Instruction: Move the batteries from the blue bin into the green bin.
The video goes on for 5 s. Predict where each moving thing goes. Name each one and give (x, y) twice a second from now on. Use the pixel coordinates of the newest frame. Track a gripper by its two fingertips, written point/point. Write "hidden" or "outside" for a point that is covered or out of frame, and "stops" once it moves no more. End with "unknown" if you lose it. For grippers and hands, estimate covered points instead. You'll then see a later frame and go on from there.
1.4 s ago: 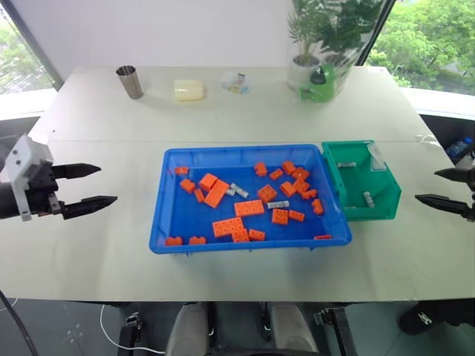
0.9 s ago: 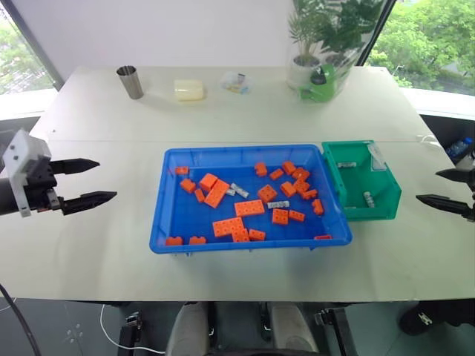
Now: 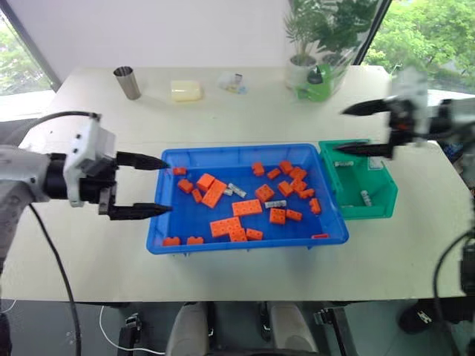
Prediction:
grey battery: (227, 191) (227, 191) (227, 191) (227, 191) (226, 193) (222, 205) (220, 209) (220, 208) (220, 207) (226, 198) (241, 177)
long orange brick: (217, 194) (217, 194) (217, 194) (212, 195) (210, 198) (204, 211) (202, 216) (201, 215) (199, 213) (201, 211) (205, 206)
left gripper: (170, 165)/(173, 209) (178, 175)/(178, 216) (181, 173)/(183, 214) (184, 173)/(187, 214) (185, 177)/(188, 218) (186, 179)/(188, 220) (188, 179)/(190, 220) (189, 176)/(191, 217) (189, 176)/(191, 217) (190, 176)/(193, 217) (193, 176)/(197, 217)
right gripper: (340, 113)/(332, 149) (247, 166)/(244, 197) (229, 182)/(227, 204) (223, 184)/(221, 200) (225, 184)/(220, 197) (216, 187)/(212, 195) (221, 197)/(219, 210) (223, 199)/(221, 216) (218, 193)/(215, 209) (226, 185)/(222, 199) (244, 171)/(241, 181)

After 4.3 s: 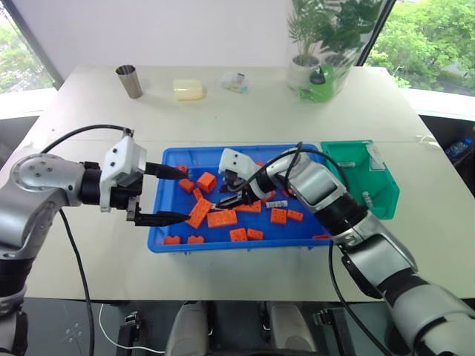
grey battery: (220, 206) (235, 186) (271, 168) (343, 175) (349, 194) (349, 194) (348, 194) (347, 193) (346, 192) hidden hidden
grey battery: hidden hidden (239, 191) (239, 191) (239, 191) (239, 189) (264, 183) (324, 171) (358, 186) hidden hidden
grey battery: (278, 205) (278, 205) (278, 205) (278, 205) (278, 205) (278, 205) (282, 206) (295, 209) (304, 211) stops
long orange brick: (199, 213) (203, 208) (206, 204) stops
long orange brick: (222, 218) (230, 222) (236, 225) stops
long orange brick: (248, 205) (248, 205) (248, 205) (248, 205) (248, 205) (250, 205) (254, 206) (263, 208) (269, 209) stops
left gripper: (189, 176)/(191, 217) (192, 176)/(195, 217) (195, 177)/(199, 218) (195, 180)/(200, 219) (194, 180)/(200, 219) (196, 180)/(202, 218) (199, 180)/(205, 218) (206, 179)/(210, 217) (211, 178)/(215, 217) (216, 177)/(220, 216) (218, 177)/(221, 215)
right gripper: (219, 191)/(215, 206) (237, 177)/(233, 188) (275, 165)/(271, 173) (332, 154)/(325, 166) (273, 153)/(260, 174) (250, 171)/(241, 187) (260, 178)/(254, 190) (318, 168)/(314, 176) (372, 156)/(353, 168) (324, 178)/(326, 199) (300, 198)/(310, 219)

